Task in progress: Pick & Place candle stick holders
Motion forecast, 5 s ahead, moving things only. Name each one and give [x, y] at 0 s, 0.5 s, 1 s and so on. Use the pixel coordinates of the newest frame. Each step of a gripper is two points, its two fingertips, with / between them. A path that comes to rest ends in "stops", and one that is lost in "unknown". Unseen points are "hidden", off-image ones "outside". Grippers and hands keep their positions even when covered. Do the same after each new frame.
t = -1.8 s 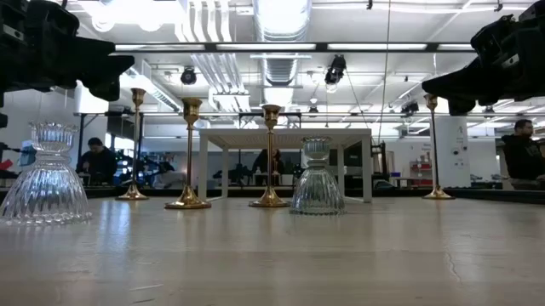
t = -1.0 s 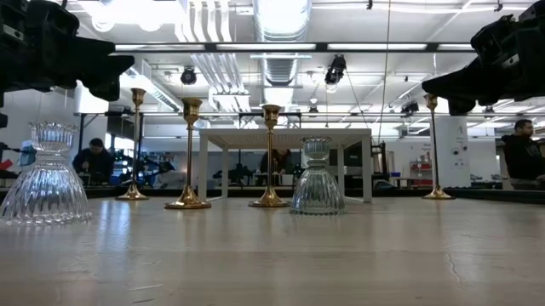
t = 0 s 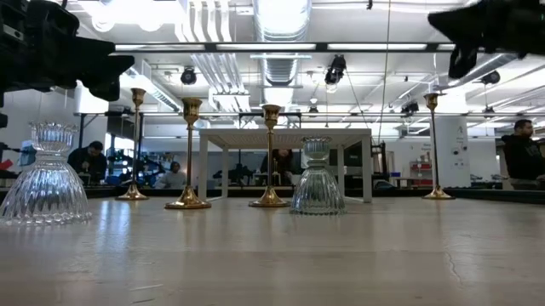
robot's right gripper: [427, 20]/[427, 20] outside outside outside [406, 45]/[406, 45] [415, 94]/[415, 94] [426, 108]/[426, 108] [440, 116]/[448, 117] [432, 115]/[449, 117] [430, 125]/[445, 124] [432, 135]/[447, 135]

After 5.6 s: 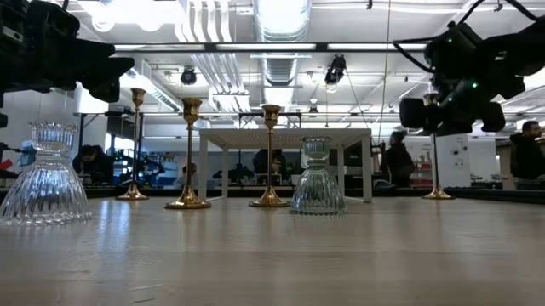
tall brass candlestick holder: [435, 149] [435, 149] [435, 149] [434, 149] [428, 131] [430, 99] [394, 89] [359, 79] [330, 73] [325, 86] [329, 84]
robot's right gripper: [422, 134]/[433, 134] [418, 144]/[434, 143] [425, 146]/[432, 146] [428, 146]/[428, 146] [421, 129]/[421, 129] [421, 98]/[421, 98] [396, 51]/[396, 51] [332, 42]/[333, 42] [322, 67]/[323, 67] [316, 84]/[316, 84] [320, 84]/[320, 84]

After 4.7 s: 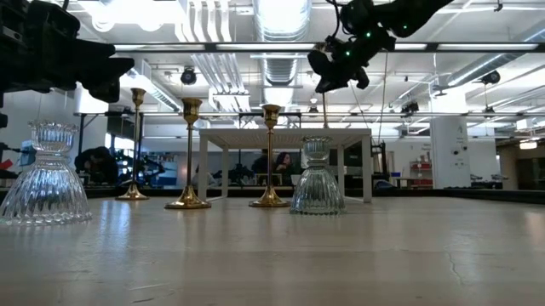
tall brass candlestick holder: [324, 91] [332, 81] [324, 88] stops
robot's right gripper: [317, 90]/[317, 90] [329, 81]/[329, 81] [318, 87]/[318, 87] [316, 91]/[316, 91] [316, 95]/[317, 95] [316, 95]/[316, 96] [316, 98]/[318, 98] [312, 93]/[323, 96] [332, 84]/[347, 89] [383, 43]/[393, 54] [408, 31]/[415, 47]

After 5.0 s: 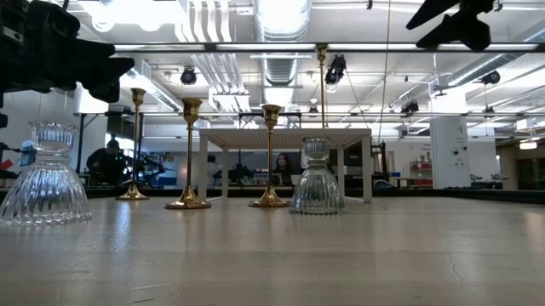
amber ribbed glass candle holder: hidden hidden hidden hidden hidden hidden [543, 177] [538, 175] [518, 176] [503, 177] [490, 178]
robot's right gripper: [408, 31]/[415, 47] [467, 30]/[476, 48] outside outside outside outside outside [535, 164]/outside [516, 158]/[543, 150] [501, 142]/[532, 136] [478, 144]/[505, 138]

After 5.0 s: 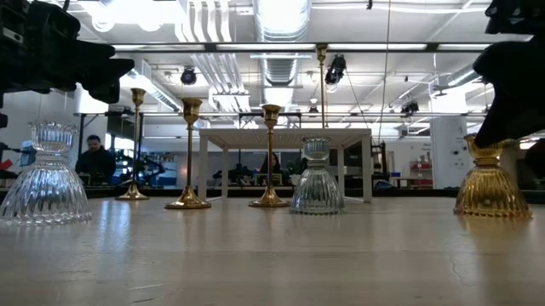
amber ribbed glass candle holder: [490, 178] [489, 178] [488, 177] [491, 168] [481, 131] [428, 97] [375, 63] [346, 83] [327, 97] [331, 107] [332, 111]
robot's right gripper: [478, 144]/[505, 138] [466, 144]/[497, 135] [456, 163]/[485, 154] [460, 158]/[476, 154] [455, 109]/[469, 108] [425, 45]/[433, 52] [362, 50]/[370, 54] [333, 71]/[340, 73] [314, 85]/[321, 86] [317, 98]/[324, 99] [322, 102]/[329, 103]

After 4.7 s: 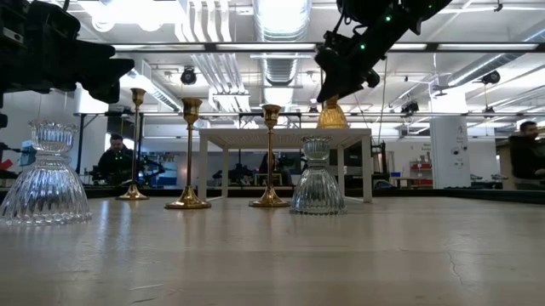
amber ribbed glass candle holder: [331, 110] [333, 111] [334, 111] [334, 111] [343, 111] [347, 111] [347, 111] [347, 111] [345, 112] [339, 112] [335, 112]
robot's right gripper: [319, 100]/[327, 101] [321, 104]/[329, 104] [321, 105]/[329, 106] [317, 105]/[332, 107] [344, 72]/[360, 79] [355, 54]/[367, 66] [377, 89]/[387, 95] [376, 97]/[379, 97] [363, 104]/[363, 104] [346, 106]/[346, 106] [352, 106]/[352, 106]

